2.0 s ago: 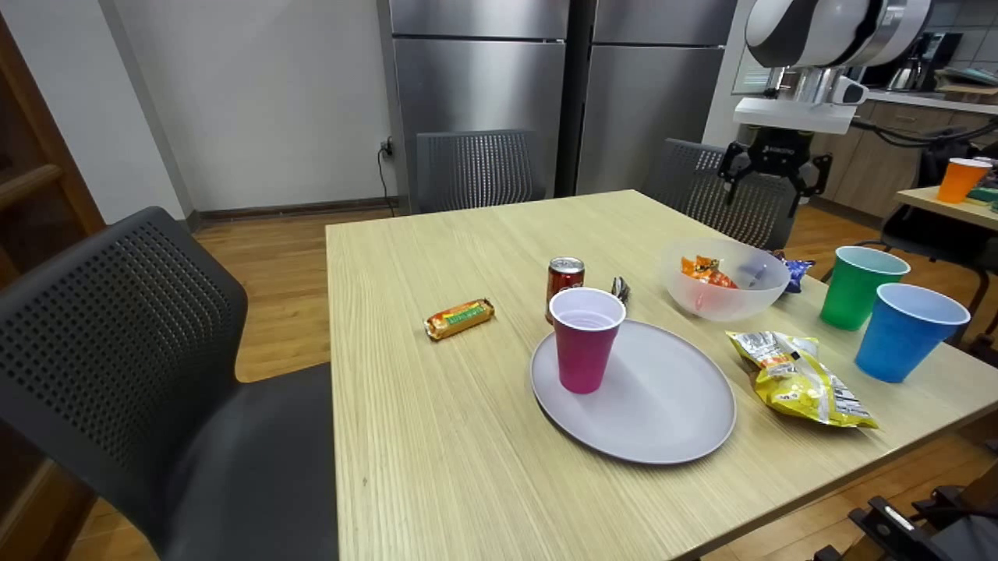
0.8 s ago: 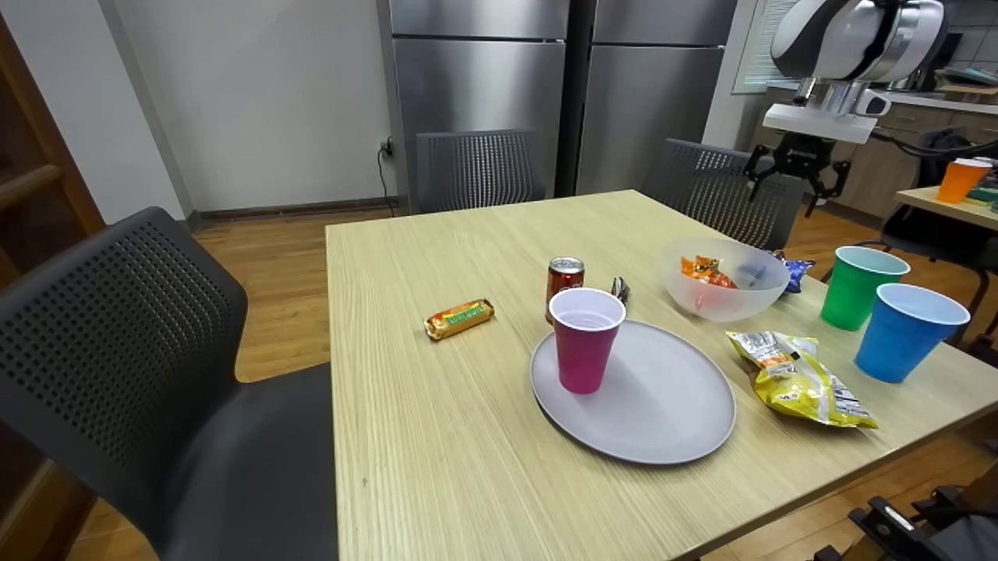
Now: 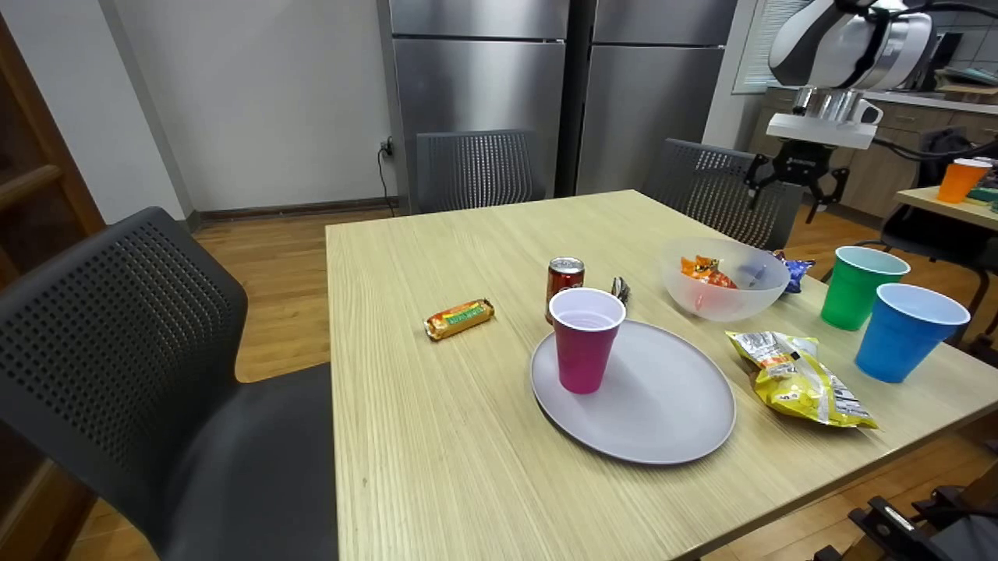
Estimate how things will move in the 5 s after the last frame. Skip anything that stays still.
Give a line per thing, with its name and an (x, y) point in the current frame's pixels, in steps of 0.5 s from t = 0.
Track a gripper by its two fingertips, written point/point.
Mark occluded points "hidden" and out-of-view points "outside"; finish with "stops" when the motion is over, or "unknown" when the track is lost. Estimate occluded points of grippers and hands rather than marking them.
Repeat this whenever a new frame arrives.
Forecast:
blue snack bag: (772, 274) (772, 274) (772, 274) (772, 274) (772, 274) (772, 274) (772, 274) (767, 273) (764, 270) (762, 245) (760, 221)
gripper: (807, 223)/(754, 212) (806, 231)/(754, 220) (800, 236)/(749, 225) (798, 244)/(747, 233) (799, 253)/(748, 242) (797, 262)/(747, 250) (792, 265)/(749, 255) (774, 266)/(761, 263) (766, 262)/(765, 262) (763, 246)/(762, 246) (764, 217)/(763, 217)

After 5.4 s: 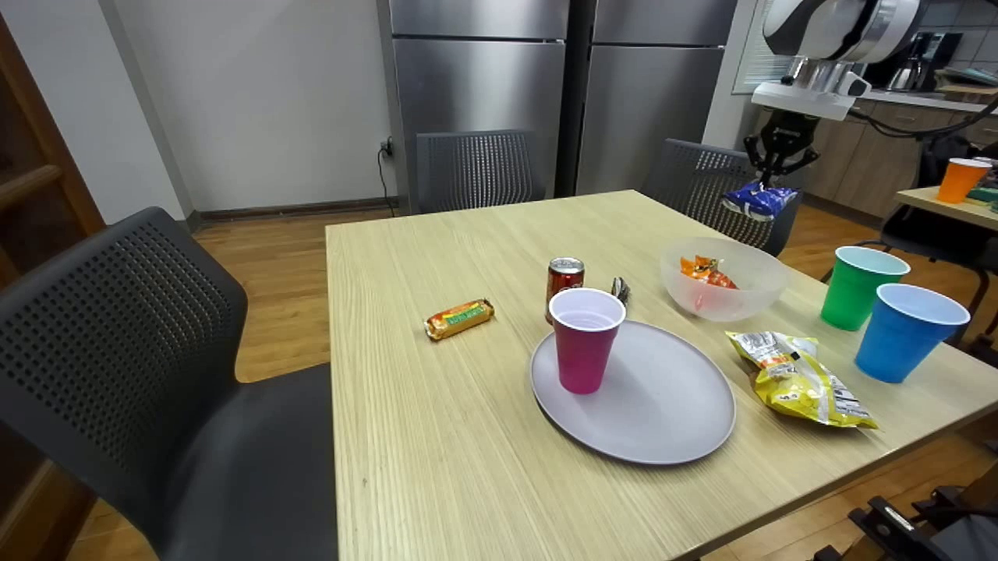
blue snack bag: (758, 201) (748, 208) (738, 215) (729, 225) (723, 239) (718, 252) (714, 259) (710, 266) stops
gripper: (761, 193)/(760, 193) (745, 189)/(745, 188) (733, 201)/(733, 201) (733, 216)/(733, 216) (729, 232)/(729, 232) (717, 242)/(717, 242) (709, 251)/(709, 251) (711, 264)/(710, 264) (722, 263)/(701, 260) (740, 244)/(690, 237) (753, 239)/(699, 232)

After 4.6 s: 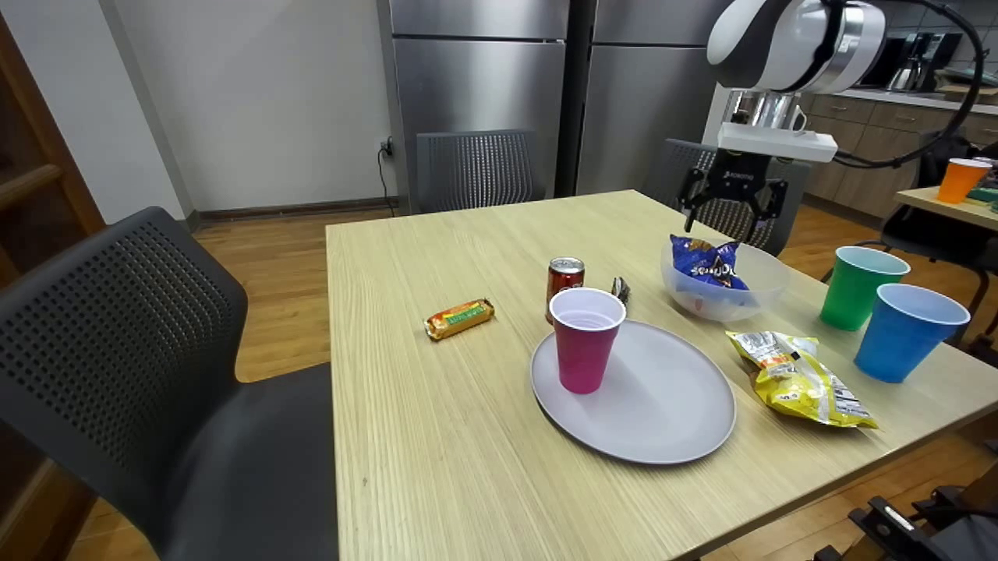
gripper: (743, 240)/(690, 233) (757, 241)/(703, 235) (786, 256)/(730, 255) (808, 274)/(751, 276) (816, 287)/(757, 289) (819, 288)/(760, 291) (837, 311)/(780, 318) (850, 335)/(794, 345) (851, 349)/(796, 359) (842, 363)/(801, 371) (823, 370)/(815, 372)

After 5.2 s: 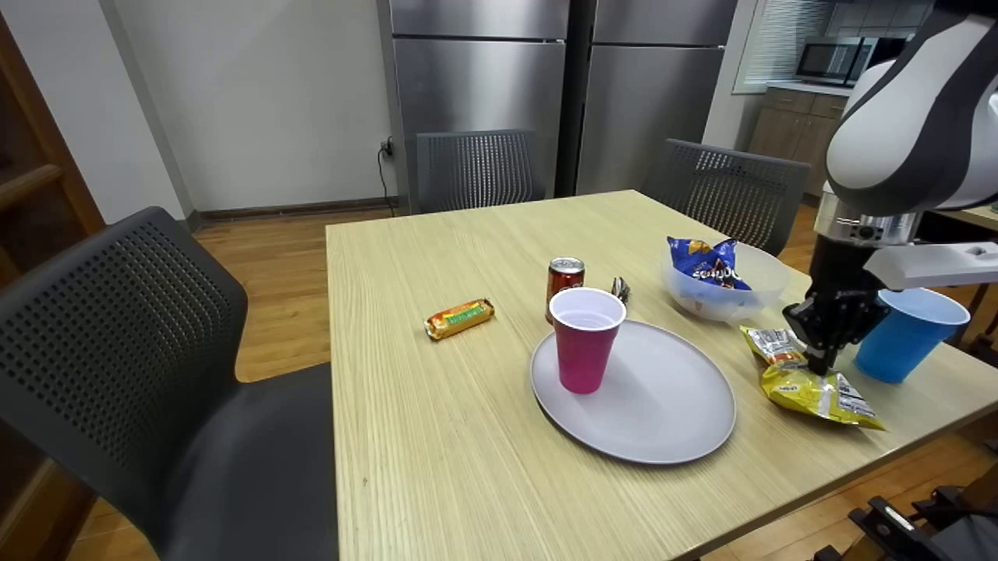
yellow chip bag: (808, 379) (800, 367) (799, 333) (798, 298) (789, 260) (762, 226) (748, 232) (746, 251) (750, 257) stops
gripper: (819, 371)/(818, 371) (812, 361)/(812, 361) (820, 335)/(820, 335) (823, 296)/(823, 296) (805, 252)/(804, 252) (775, 212)/(775, 212) (760, 227)/(759, 227) (758, 250)/(757, 250) (761, 256)/(760, 256) (753, 262)/(752, 262) (751, 264)/(747, 264)

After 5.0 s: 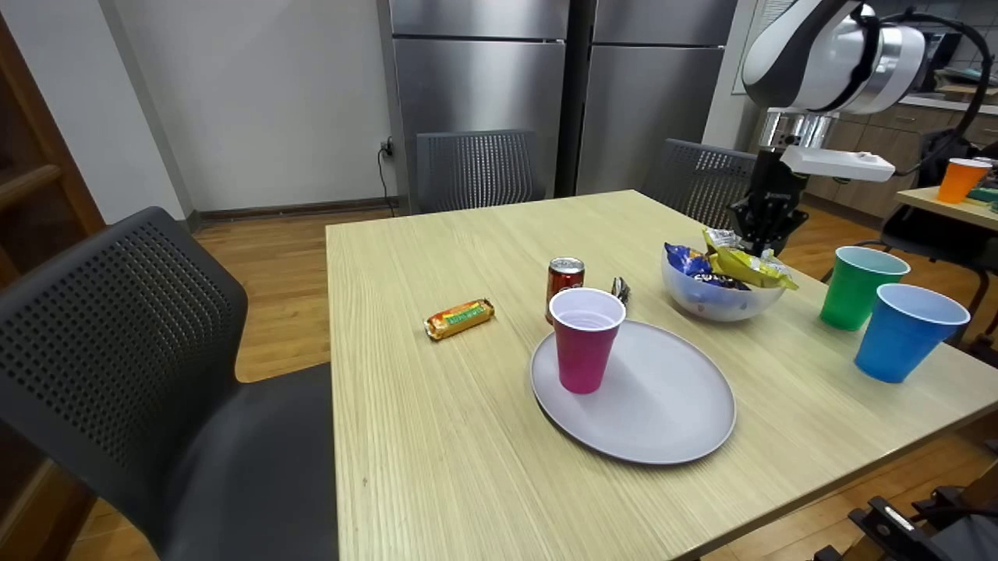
gripper: (751, 264)/(747, 264) (761, 261)/(731, 260) (768, 248)/(723, 246) (772, 241)/(726, 239) (770, 230)/(723, 230) (772, 232)/(724, 233) (813, 254)/(762, 257) (860, 271)/(806, 277) (891, 277)/(833, 282) (915, 281)/(853, 284) (918, 291)/(854, 291)

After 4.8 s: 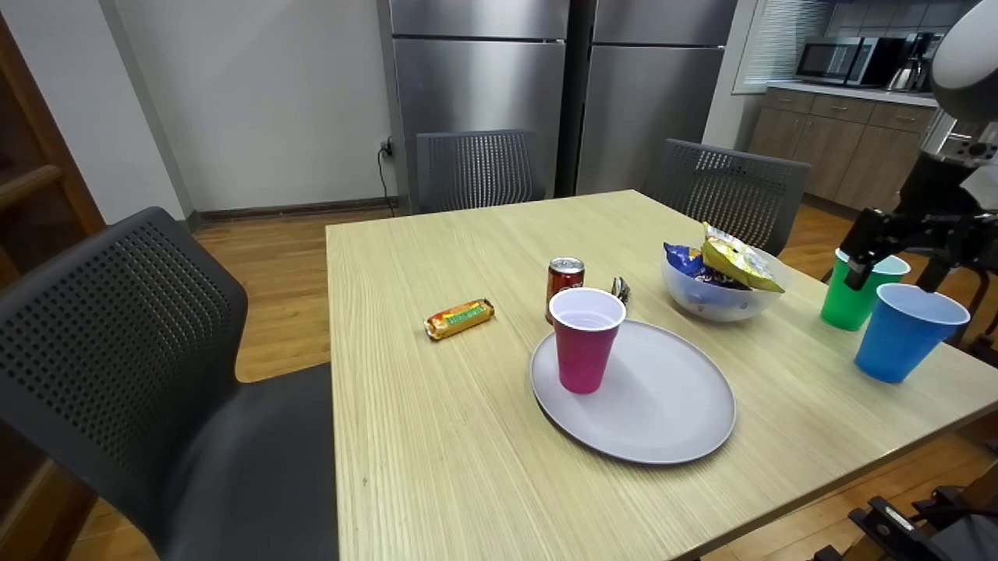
blue plastic cup: (908, 330) (908, 330) (908, 330) (901, 327) (890, 321) (879, 316) (861, 315) (830, 314) (790, 311) (751, 307) (716, 301)
gripper: (920, 287)/(856, 289) (912, 297)/(848, 296) (893, 307)/(843, 307) (869, 310)/(857, 310) (863, 304)/(860, 304) (855, 298)/(853, 299) (841, 298)/(838, 298) (809, 295)/(807, 296) (767, 296)/(764, 296) (726, 287)/(723, 288) (689, 282)/(686, 282)

